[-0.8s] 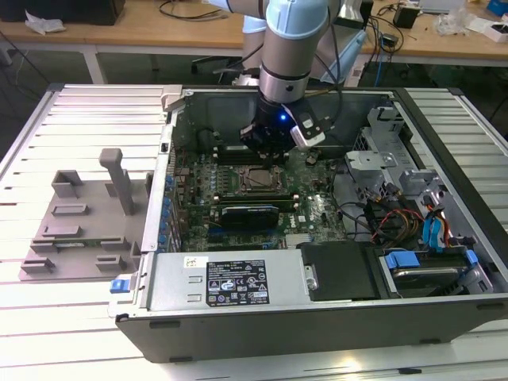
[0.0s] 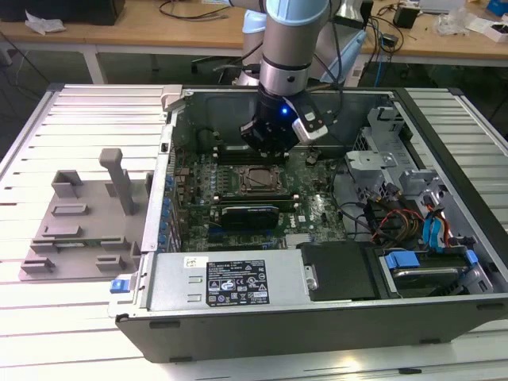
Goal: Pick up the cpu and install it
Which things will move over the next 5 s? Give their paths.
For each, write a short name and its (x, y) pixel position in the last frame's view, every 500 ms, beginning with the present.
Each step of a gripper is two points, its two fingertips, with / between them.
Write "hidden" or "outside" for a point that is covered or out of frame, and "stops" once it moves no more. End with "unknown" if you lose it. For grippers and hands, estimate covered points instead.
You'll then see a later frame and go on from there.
gripper: (268, 168)/(268, 168) (271, 165)/(271, 165) (273, 156)/(272, 156) (273, 156)/(272, 156) (273, 157)/(272, 157) (273, 162)/(273, 162) (274, 167)/(274, 167) (274, 171)/(274, 171) (269, 179)/(268, 179) (259, 185)/(258, 185) (252, 189)/(251, 189)

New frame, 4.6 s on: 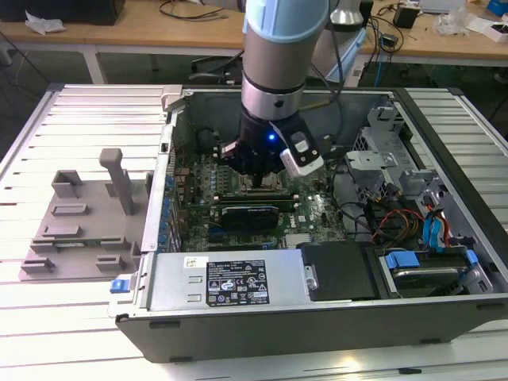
gripper: (256, 186)/(256, 186) (251, 190)/(250, 190) (246, 195)/(246, 195) (244, 196)/(243, 196) (240, 195)/(240, 195) (238, 192)/(237, 192) (238, 190)/(238, 190) (250, 188)/(249, 188) (264, 185)/(263, 185) (263, 178)/(263, 178) (265, 169)/(264, 169)

